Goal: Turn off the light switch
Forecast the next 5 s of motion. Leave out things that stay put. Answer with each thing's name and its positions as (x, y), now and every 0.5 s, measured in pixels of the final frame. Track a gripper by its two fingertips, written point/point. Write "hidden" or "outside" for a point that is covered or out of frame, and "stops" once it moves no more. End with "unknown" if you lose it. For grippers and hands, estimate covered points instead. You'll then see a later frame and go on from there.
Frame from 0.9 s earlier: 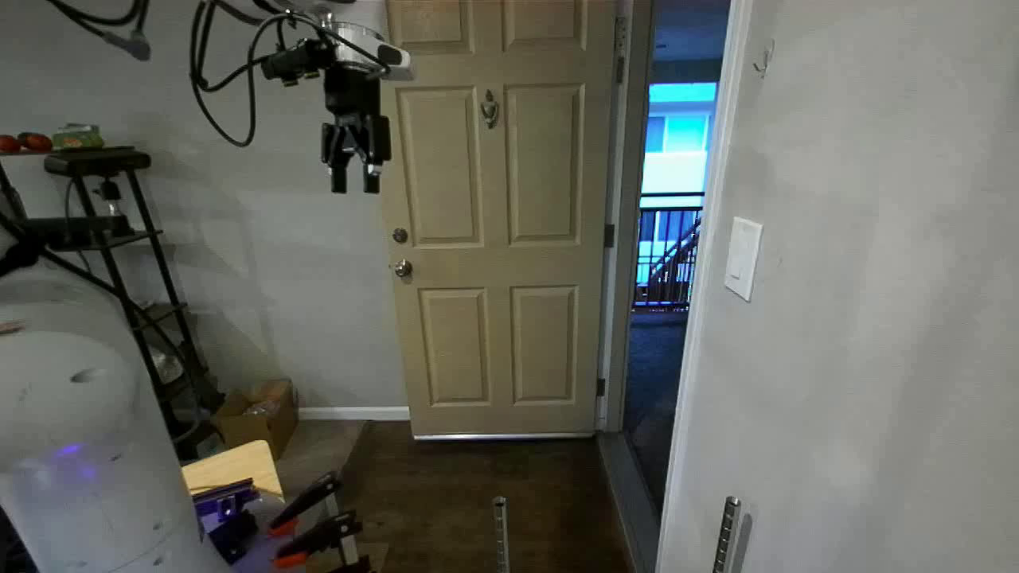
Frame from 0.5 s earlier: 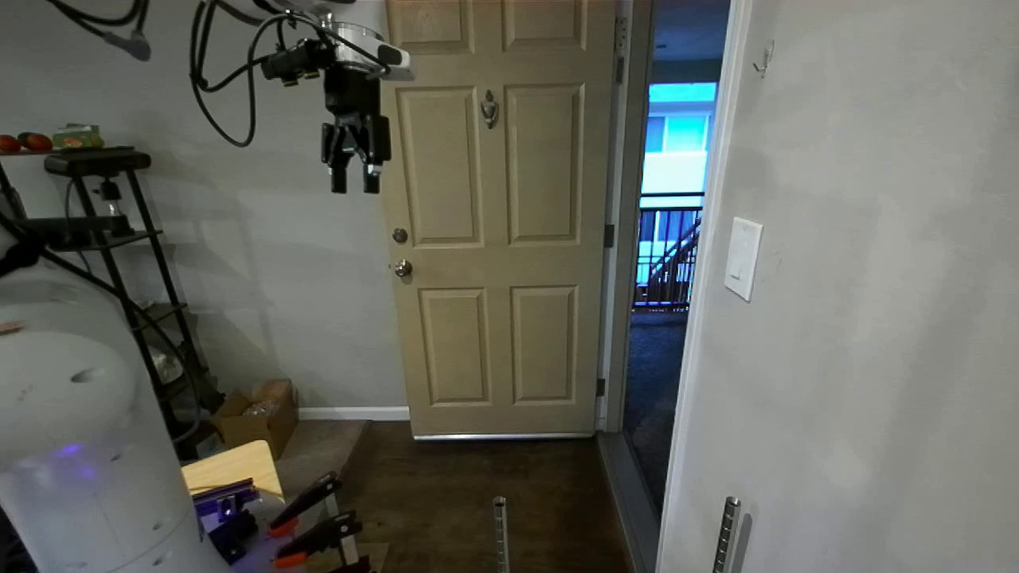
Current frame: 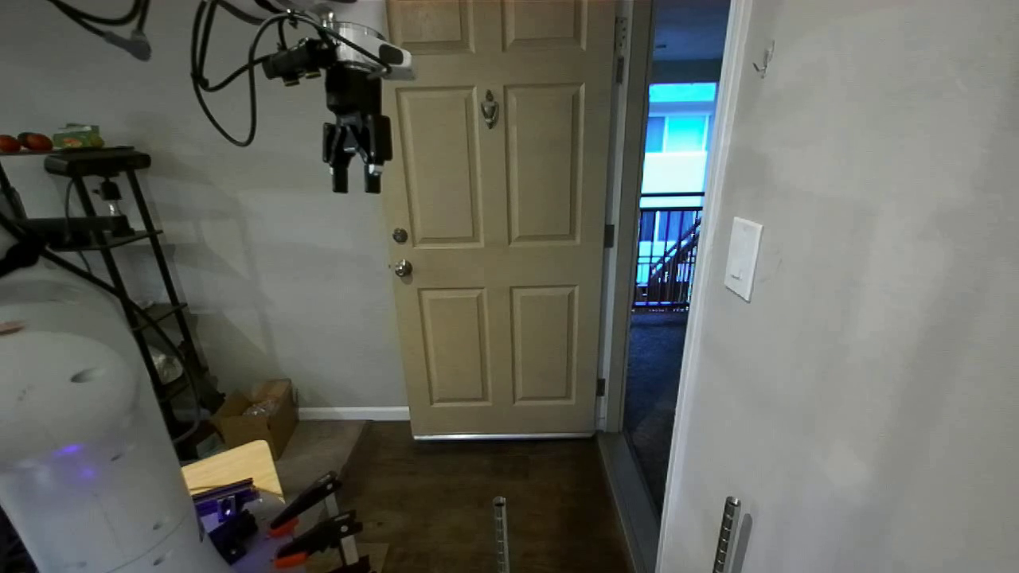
gripper: (372, 193)/(344, 194) (375, 209)/(359, 208) (436, 245)/(434, 244) (510, 250)/(509, 250) (592, 248)/(591, 247) (631, 241)/(630, 240) (632, 241)/(631, 241) (645, 249)/(644, 249) (684, 267)/(683, 267) (709, 269)/(708, 268) (721, 274)/(720, 273)

